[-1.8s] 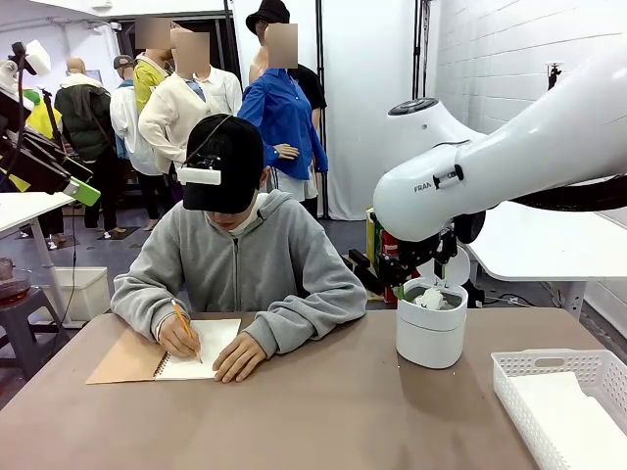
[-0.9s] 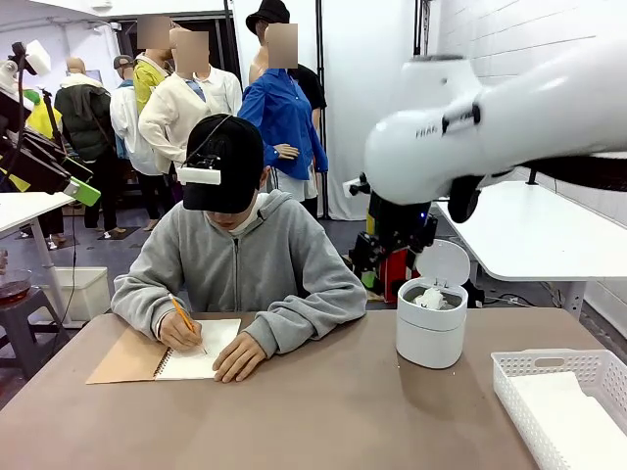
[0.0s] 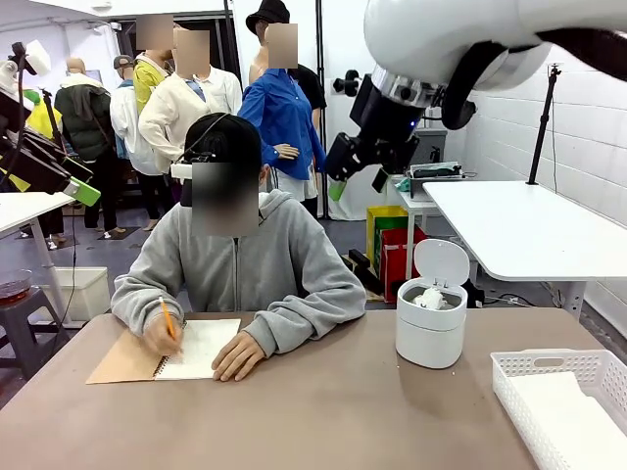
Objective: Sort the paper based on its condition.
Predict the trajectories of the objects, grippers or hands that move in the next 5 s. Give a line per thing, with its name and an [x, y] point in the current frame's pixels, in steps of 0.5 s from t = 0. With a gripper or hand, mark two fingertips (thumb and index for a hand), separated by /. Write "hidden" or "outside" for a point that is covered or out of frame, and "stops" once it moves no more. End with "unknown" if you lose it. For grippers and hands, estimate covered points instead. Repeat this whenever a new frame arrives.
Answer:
orange pencil: [170, 326] [151, 337] [135, 346] [135, 347] [135, 348] [148, 330] [135, 319] [134, 319] [128, 325] stops
white notebook sheet: [198, 349] [198, 349] [199, 347] [203, 337] [217, 333] [208, 327] [171, 320] [182, 323] [185, 322] [185, 320] [292, 295]
hand on the left: [180, 340]/[177, 351] [158, 349]/[157, 360] [141, 357]/[141, 368] [143, 361]/[143, 370] [145, 361]/[145, 370] [157, 339]/[162, 349] [146, 322]/[143, 333] [138, 321]/[141, 334] [129, 324]/[133, 337] [128, 324]/[132, 337] [130, 325]/[137, 335]
hand on the right: [213, 367]/[215, 378] [201, 359]/[198, 373] [193, 352]/[188, 366] [205, 351]/[207, 357] [238, 351]/[242, 356] [233, 334]/[234, 344] [216, 301]/[202, 327] [230, 313]/[218, 329] [234, 314]/[222, 328] [235, 314]/[223, 326] [296, 293]/[289, 304]
robot's right gripper: [375, 193]/[334, 198] [364, 179]/[323, 182] stops

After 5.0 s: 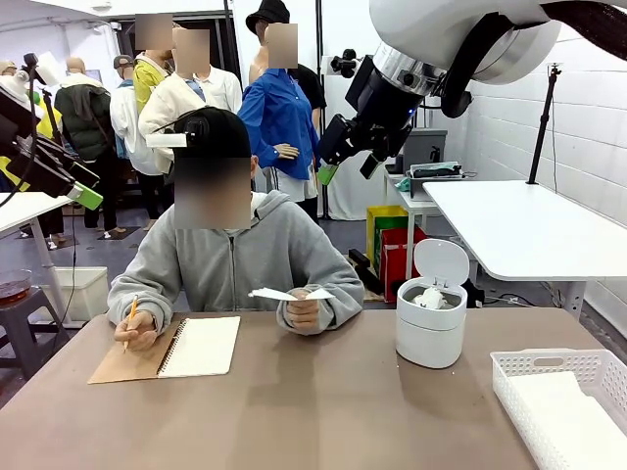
orange pencil: [130, 325] [159, 313] [176, 317] [193, 320] stops
white notebook sheet: [292, 295] [289, 292] [295, 291] [302, 290] [302, 289] [302, 289] [302, 289] [302, 289] [304, 290] [305, 289] [303, 294]
hand on the left: [130, 325]/[137, 335] [165, 309]/[171, 320] [182, 316]/[186, 326] [199, 323]/[201, 332] stops
robot's right gripper: [363, 178]/[323, 181] [363, 178]/[323, 181] [363, 178]/[323, 181] [364, 185]/[324, 188] [363, 247]/[322, 238] [361, 271]/[318, 252] [360, 268]/[316, 249] [346, 283]/[304, 259] [346, 301]/[304, 274] [351, 316]/[310, 289] [327, 325]/[294, 293]

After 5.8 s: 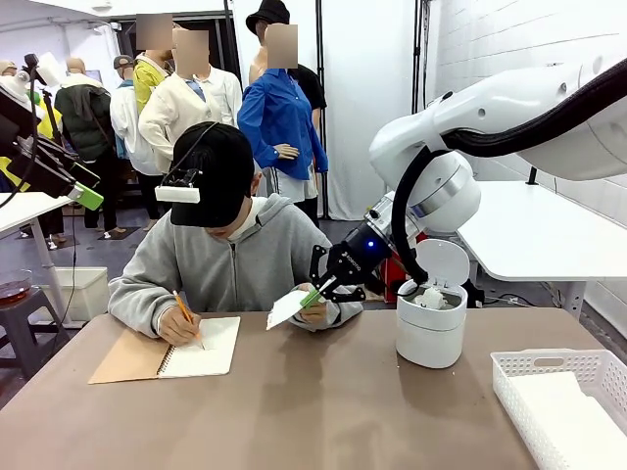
white notebook sheet: [299, 303] [307, 284] [349, 265] [451, 224] [502, 284] [554, 343] [568, 365] [573, 378] [571, 393] [571, 402] [581, 406]
robot's right gripper: [304, 309]/[301, 307] [305, 288]/[305, 287] [343, 267]/[343, 267] [456, 231]/[456, 231] [519, 276]/[519, 276] [575, 354]/[574, 354] [591, 383]/[591, 383] [589, 389]/[588, 389] [573, 407]/[572, 407] [573, 425]/[572, 425] [625, 427]/[594, 424]

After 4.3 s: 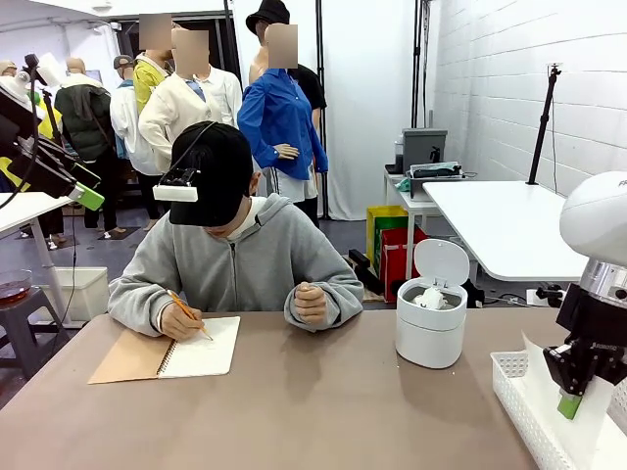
orange pencil: [189, 314] [187, 313] [177, 315] [177, 317] [159, 322] [142, 342] stops
white notebook sheet: [566, 402] [579, 402] [584, 410] [586, 424] [587, 430] stops
hand on the left: [199, 317]/[203, 326] [197, 317]/[200, 326] [186, 318]/[188, 328] [185, 320]/[187, 329] [170, 322]/[169, 334] [159, 342]/[156, 356] [158, 342]/[155, 357] [158, 345]/[157, 358] [158, 345]/[157, 359] stops
hand on the right: [303, 285]/[296, 295] [303, 285]/[296, 295] [303, 285]/[295, 295] [302, 286]/[295, 295] [287, 301]/[282, 313] [213, 345]/[207, 364] [189, 357]/[183, 378] [189, 352]/[184, 370] [193, 349]/[188, 362] [205, 356]/[203, 365] [207, 354]/[206, 363]
robot's right gripper: [569, 417]/[568, 417] [598, 429]/[580, 427] outside/[612, 422] outside/[624, 404] outside/[622, 388] outside/[595, 372] [531, 286]/[505, 303] [452, 213]/[425, 224] [423, 183]/[390, 192] [410, 169]/[375, 177] [410, 168]/[375, 176]

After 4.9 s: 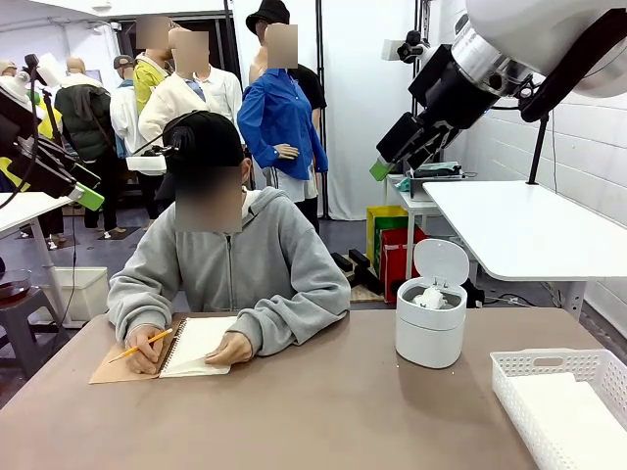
orange pencil: [140, 346] [140, 346] [141, 346] [142, 346] [141, 346] [140, 346] [143, 342] [148, 329] [152, 318] [152, 316] [169, 318]
white notebook sheet: [202, 343] [202, 340] [204, 338] [205, 337] [205, 337] [219, 327] [220, 322] [207, 315] [218, 307] [304, 300] [300, 307]
hand on the left: [157, 350]/[156, 360] [157, 350]/[156, 360] [158, 350]/[158, 360] [159, 350]/[159, 359] [159, 350]/[159, 359] [158, 350]/[157, 359] [162, 343]/[160, 355] [160, 324]/[165, 334] [158, 309]/[167, 318] [158, 310]/[165, 323] [171, 314]/[177, 329]
hand on the right: [207, 355]/[206, 362] [208, 347]/[207, 364] [211, 341]/[213, 358] [217, 335]/[223, 344] [221, 325]/[229, 334] [241, 325]/[247, 333] [244, 322]/[249, 331] [239, 315]/[235, 324] [246, 308]/[236, 318] [292, 302]/[283, 313] [290, 303]/[281, 320]
robot's right gripper: [410, 168]/[375, 176] [410, 168]/[375, 176] [410, 164]/[376, 172] [404, 157]/[369, 166] [400, 158]/[365, 166] stops

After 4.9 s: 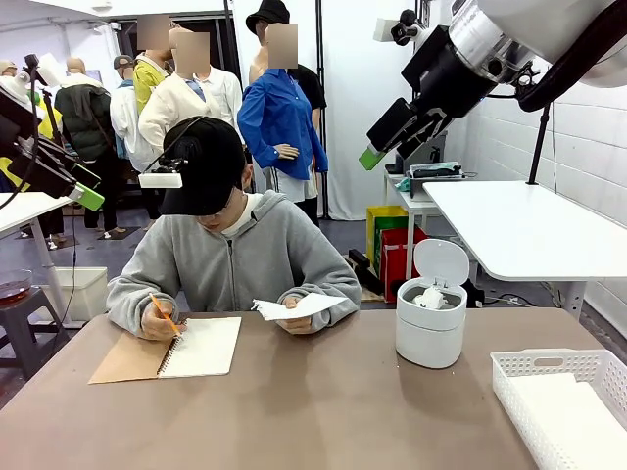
orange pencil: [167, 316] [180, 323] [190, 328] [189, 328] [185, 320] [186, 323] [186, 327] [183, 324] [177, 322] stops
hand on the left: [168, 312]/[174, 328] [182, 319]/[186, 331] [192, 324]/[195, 333] [192, 324]/[194, 332] [188, 317]/[192, 327] [189, 320]/[193, 330] [189, 323]/[194, 333] [185, 322]/[190, 330] [178, 323]/[185, 330] [178, 322]/[187, 326] [179, 322]/[189, 325]
robot's right gripper: [399, 157]/[364, 165] [399, 157]/[364, 165] [403, 187]/[366, 189] [400, 241]/[356, 232] [389, 269]/[342, 254] [386, 274]/[340, 257] [359, 301]/[319, 277] [347, 320]/[309, 292] [331, 333]/[296, 300] [320, 328]/[299, 306] [310, 321]/[305, 316]

